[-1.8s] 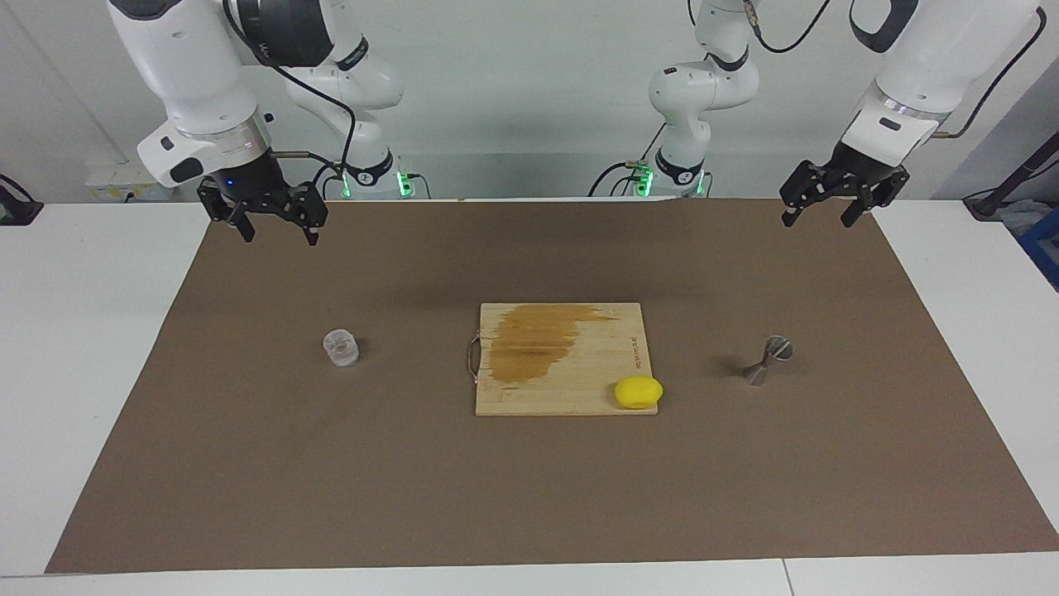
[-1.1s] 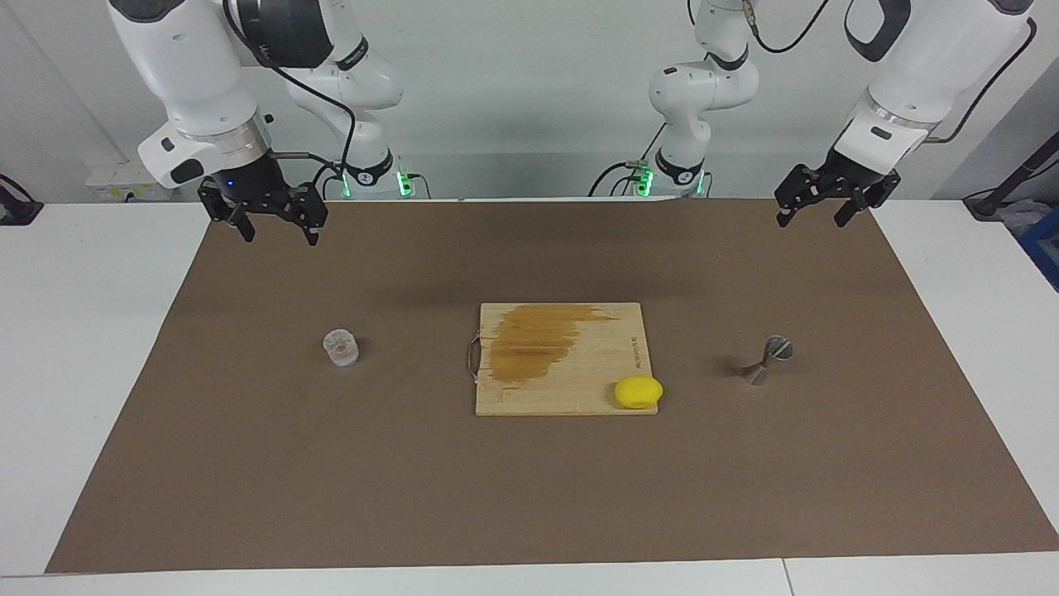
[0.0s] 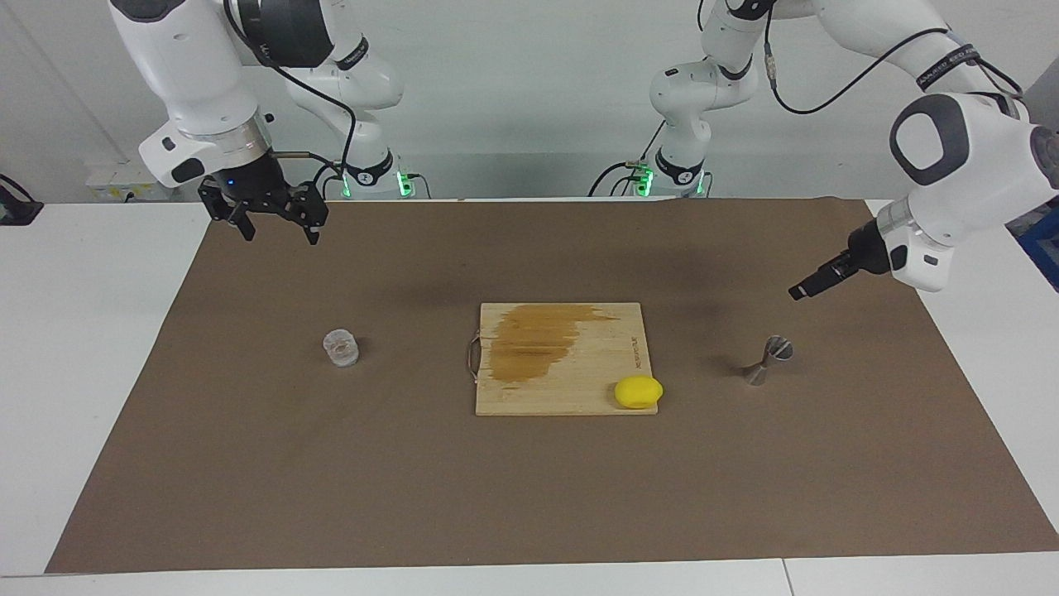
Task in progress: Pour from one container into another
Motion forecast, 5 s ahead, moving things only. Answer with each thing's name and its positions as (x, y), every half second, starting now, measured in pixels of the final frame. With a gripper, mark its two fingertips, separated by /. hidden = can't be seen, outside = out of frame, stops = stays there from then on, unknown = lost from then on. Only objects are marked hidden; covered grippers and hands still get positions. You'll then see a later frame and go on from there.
robot's left gripper: (811, 321)/(823, 293) (845, 356)/(826, 318) (835, 353)/(799, 317) (813, 346)/(774, 312) (801, 357)/(761, 324) (798, 362)/(758, 331) (801, 364)/(762, 335) (801, 365)/(765, 339) (797, 366)/(763, 341) (792, 365)/(768, 348) (800, 366)/(775, 349)

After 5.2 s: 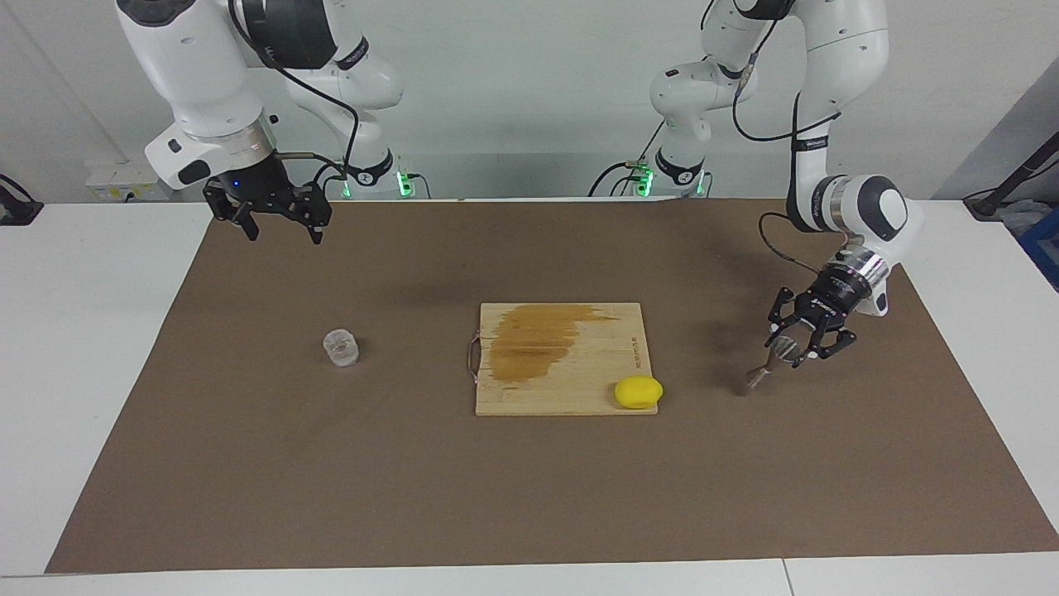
metal jigger: (771, 363) (660, 338) (569, 336) (529, 340) (515, 341) stops
robot's left gripper: (793, 363)/(768, 345) (683, 342)/(664, 320) (579, 341)/(562, 320) (523, 346)/(507, 325) (515, 347)/(500, 327) (518, 347)/(502, 328) (519, 348)/(504, 328) (526, 351)/(503, 322) (531, 352)/(502, 317) (533, 335)/(501, 300) (569, 326)/(531, 296)
robot's right gripper: (258, 236)/(317, 239) (259, 235)/(319, 238) (259, 236)/(318, 238) (257, 235)/(317, 236) (248, 233)/(308, 235) (231, 230)/(285, 241) (241, 228)/(267, 258) (263, 265)/(263, 305) (294, 309)/(286, 349) (299, 327)/(292, 364) (313, 336)/(307, 373)

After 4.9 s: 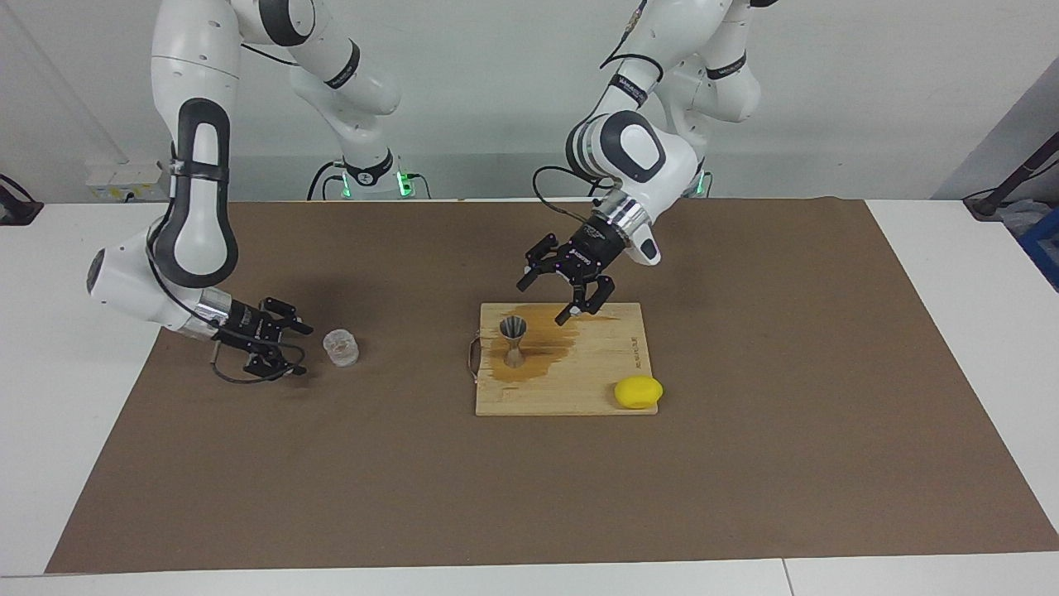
small clear glass: (341, 348) (341, 348) (341, 348) (341, 348) (341, 348) (341, 348) (343, 353) (357, 349) (399, 346) (437, 342) (464, 336)
robot's left gripper: (558, 323)/(521, 291) (599, 338)/(562, 310) (646, 341)/(625, 313) (682, 323)/(702, 302) (751, 310)/(797, 307) (775, 271)/(825, 271) (769, 248)/(820, 249) (771, 242)/(822, 243) (777, 227)/(829, 229) (785, 210)/(840, 209) (786, 204)/(841, 203)
robot's right gripper: (310, 334)/(303, 371) (325, 339)/(321, 375) (332, 341)/(327, 378) (339, 343)/(335, 379) (345, 342)/(343, 378) (347, 344)/(345, 376) (349, 351)/(347, 371) (369, 346)/(367, 368) (408, 344)/(405, 367) (440, 344)/(437, 367) (464, 335)/(464, 358)

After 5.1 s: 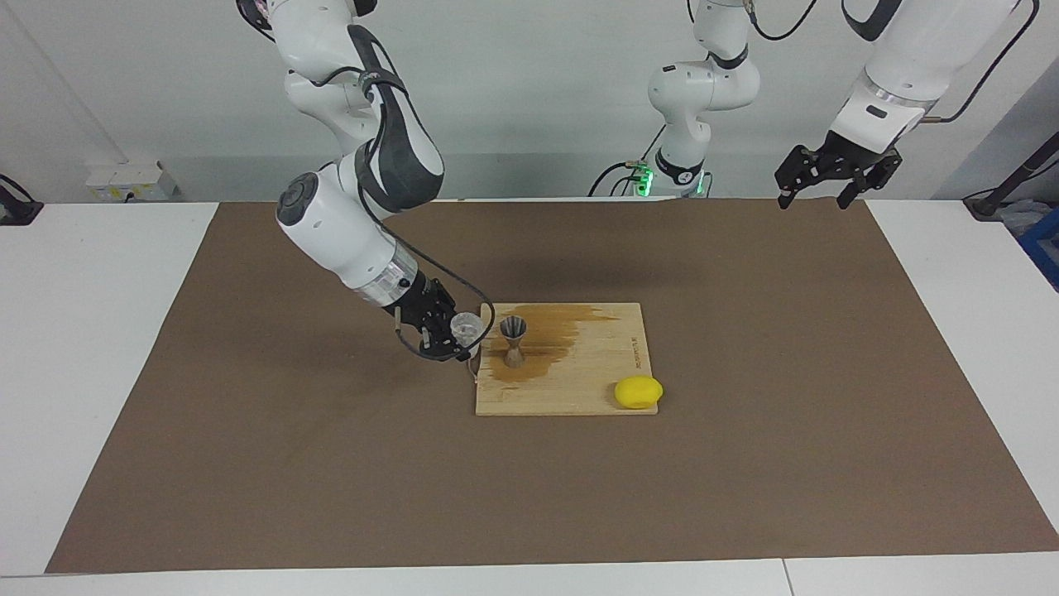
small clear glass: (468, 334) (474, 330) (486, 325) (489, 326) (486, 331) stops
robot's right gripper: (465, 335)/(466, 357) (468, 333)/(470, 355) (480, 328)/(484, 348) (478, 331)/(485, 351) (474, 334)/(482, 354) (479, 336)/(488, 355) stops

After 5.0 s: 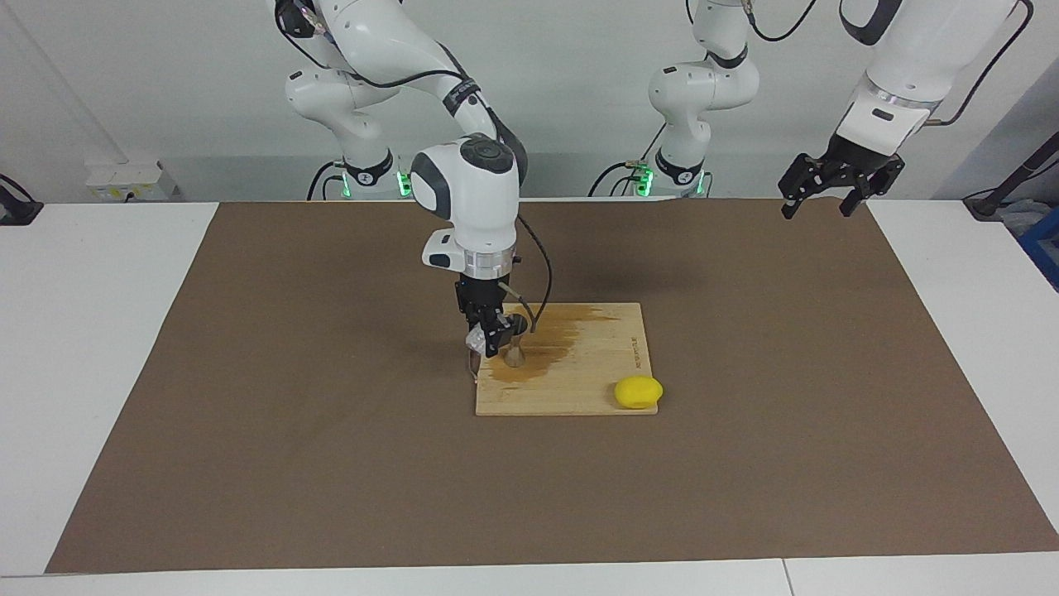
small clear glass: (487, 336) (488, 335) (488, 336) (480, 338) (469, 341) (402, 342) (351, 334) stops
robot's right gripper: (476, 338)/(491, 354) (479, 337)/(494, 353) (481, 335)/(494, 353) (472, 340)/(481, 359) (455, 342)/(458, 364) (407, 341)/(405, 363) (356, 333)/(355, 353) (352, 335)/(351, 354) (353, 336)/(352, 355) (344, 332)/(342, 365) (295, 316)/(300, 349)

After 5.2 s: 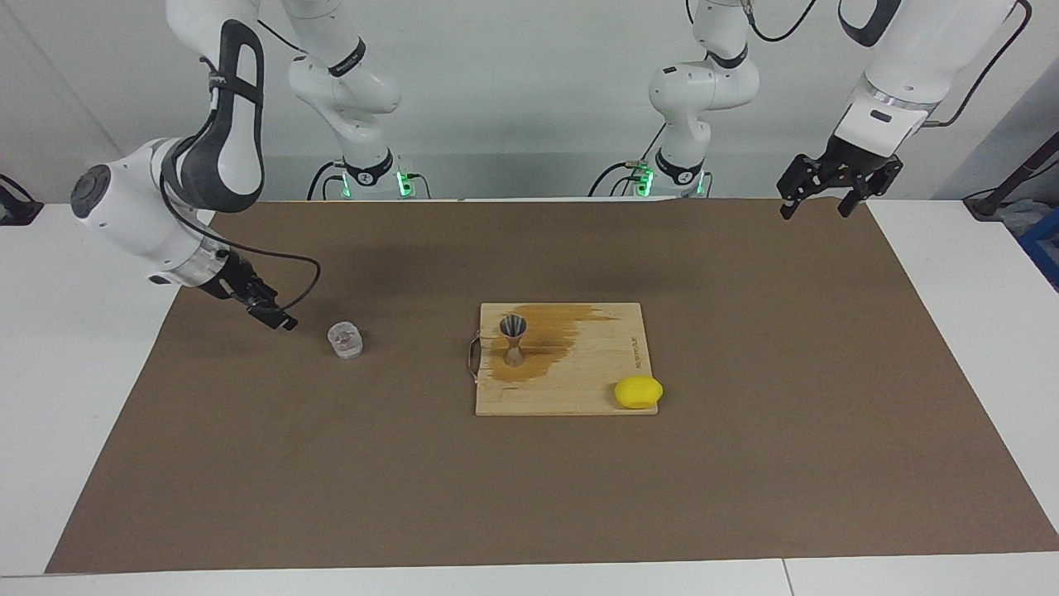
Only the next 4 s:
robot's right gripper: (275, 300)/(294, 327) (302, 288)/(348, 294) (283, 273)/(339, 277) (193, 239)/(253, 249) (242, 208)/(303, 215) (252, 208)/(313, 217) (267, 205)/(326, 213) stops

